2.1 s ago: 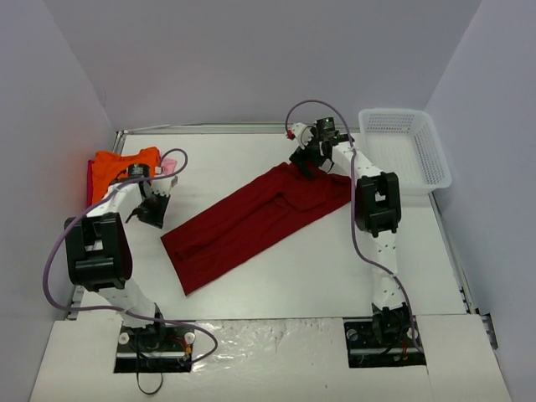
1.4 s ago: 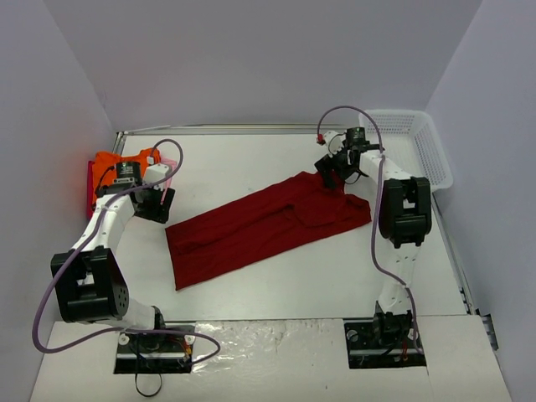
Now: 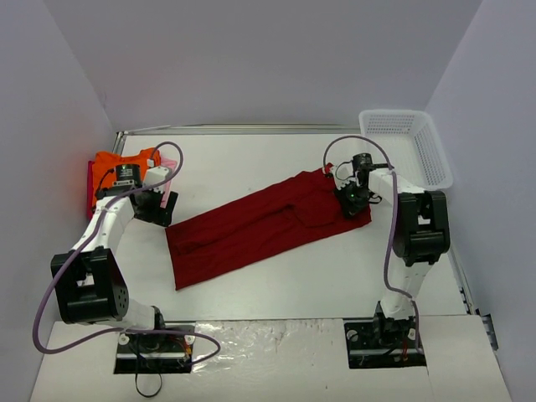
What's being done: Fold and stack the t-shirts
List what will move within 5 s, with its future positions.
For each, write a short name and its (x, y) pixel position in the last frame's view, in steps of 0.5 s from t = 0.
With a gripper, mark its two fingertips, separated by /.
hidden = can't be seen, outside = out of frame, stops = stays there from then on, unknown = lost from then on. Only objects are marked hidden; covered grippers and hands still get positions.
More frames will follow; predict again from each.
dark red t-shirt: (265, 226) (257, 222) (250, 218) (244, 214) (244, 214) (244, 214) (245, 214) (252, 218) (264, 220) (276, 221) (279, 221)
left gripper: (157, 224)/(168, 226) (155, 225)/(166, 227) (153, 225)/(164, 227) (152, 225)/(162, 227) (156, 225)/(162, 223) (171, 235)/(175, 235) (182, 246)/(186, 246) (198, 253)/(201, 252) (224, 258)/(228, 257) (249, 262)/(252, 261) (242, 266)/(247, 265)
right gripper: (346, 214)/(352, 217) (336, 197)/(342, 199) (327, 180)/(332, 182) (322, 168)/(326, 170) (337, 184)/(342, 186) (360, 202)/(365, 202) (370, 208)/(375, 208) (370, 211)/(375, 211) (369, 212)/(374, 212) stops

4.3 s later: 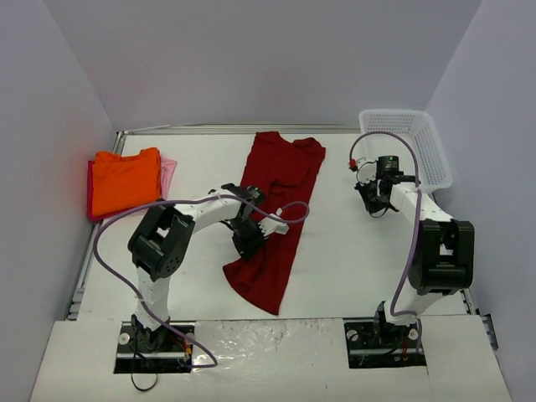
dark red t-shirt: (273, 220) (279, 221) (277, 222) (277, 222) (277, 222) (277, 222) (276, 222) (276, 221) (275, 209) (275, 201) (274, 201)
left gripper: (245, 260)/(248, 259) (251, 265)/(255, 264) (224, 263)/(229, 262) (179, 223)/(190, 220) (148, 220)/(159, 216) (144, 223)/(155, 216) stops
right gripper: (368, 213)/(374, 213) (367, 213)/(372, 213) (360, 210)/(366, 211) (330, 193)/(336, 194) (317, 203)/(322, 203) (317, 203)/(321, 203) (311, 203)/(315, 203) (304, 202)/(308, 202) (296, 187)/(300, 187) (291, 177)/(295, 177) (295, 171)/(301, 172)

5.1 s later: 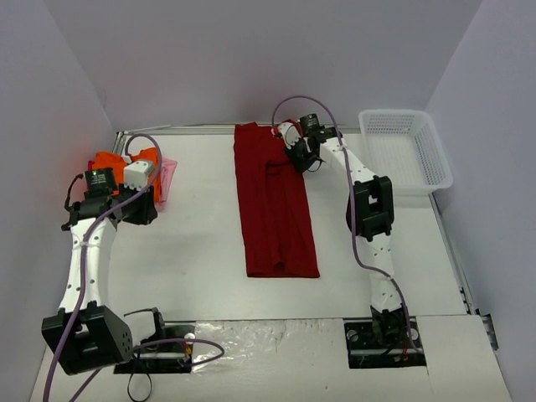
left gripper: (144, 224)/(155, 218) (165, 241)/(182, 228) (194, 240)/(213, 231) (211, 256)/(230, 251) (228, 275)/(244, 272) (232, 280)/(250, 277) (234, 284)/(253, 281) (237, 286)/(255, 284) (238, 281)/(251, 278) (238, 279)/(248, 278) (239, 279)/(243, 277)
right gripper: (296, 170)/(302, 172) (306, 170)/(318, 179) (335, 197)/(351, 204) (340, 204)/(355, 210) (342, 209)/(357, 214) (343, 213)/(357, 216) (343, 215)/(357, 217) (343, 216)/(357, 218) (343, 218)/(357, 219) stops

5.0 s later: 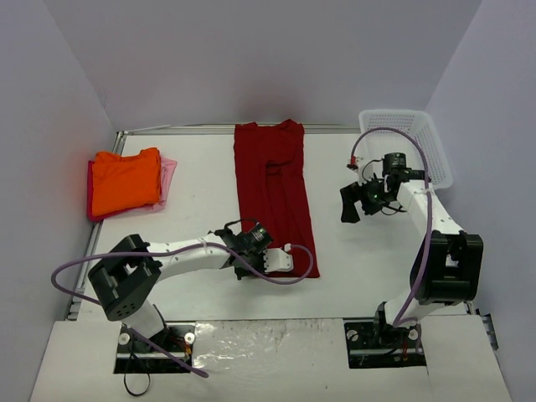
left gripper: (239, 279)/(243, 277) (237, 269)/(241, 268) (239, 267)/(243, 266) (237, 266)/(240, 265) (235, 264)/(238, 263) (233, 261)/(236, 261) stops
right gripper: (342, 221)/(356, 223) (330, 236)/(347, 241) (325, 251)/(343, 257) (315, 267)/(334, 268) (306, 280)/(325, 277) (302, 285)/(320, 281) (301, 286)/(317, 281) (301, 281)/(312, 277) (301, 276)/(307, 274) (304, 266)/(309, 265) (308, 261)/(312, 259)

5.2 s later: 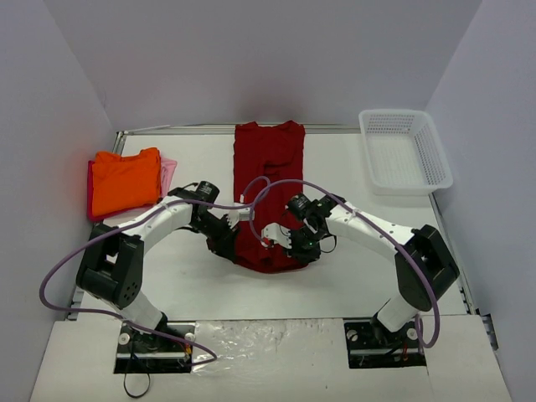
dark red t-shirt: (270, 197) (269, 200) (267, 204) (265, 204) (265, 200) (265, 196) (265, 194) (265, 191) (265, 189) stops
left gripper: (231, 260)/(234, 260) (231, 268)/(234, 267) (229, 274)/(232, 273) (230, 269)/(234, 267) (232, 259)/(236, 257) (231, 248)/(235, 246) (229, 234)/(232, 232) (230, 217)/(234, 215) (230, 207)/(233, 205) (230, 197)/(233, 195) (230, 193)/(233, 192)
right gripper: (308, 263)/(312, 261) (309, 267)/(313, 265) (308, 267)/(312, 266) (305, 260)/(309, 258) (301, 245)/(306, 243) (300, 229)/(304, 228) (299, 215)/(303, 213) (300, 201)/(305, 200) (299, 192)/(303, 191) (298, 183)/(302, 182) (297, 181)/(301, 181)

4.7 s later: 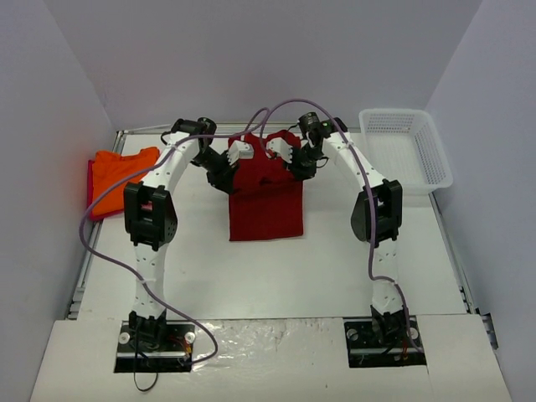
left gripper: (229, 193)/(233, 192) (230, 193)/(233, 192) (229, 194)/(234, 192) (227, 196)/(234, 193) (217, 187)/(228, 186) (208, 203)/(221, 200) (205, 203)/(217, 199) (203, 199)/(214, 195) (202, 199)/(214, 193) (200, 205)/(214, 198) (220, 234)/(234, 228)
right gripper: (297, 180)/(301, 179) (297, 182)/(301, 181) (295, 185)/(300, 184) (290, 185)/(300, 185) (290, 155)/(303, 163) (274, 182)/(289, 186) (270, 193)/(282, 195) (268, 201)/(276, 201) (269, 189)/(277, 189) (277, 178)/(287, 183) (298, 185)/(315, 199)

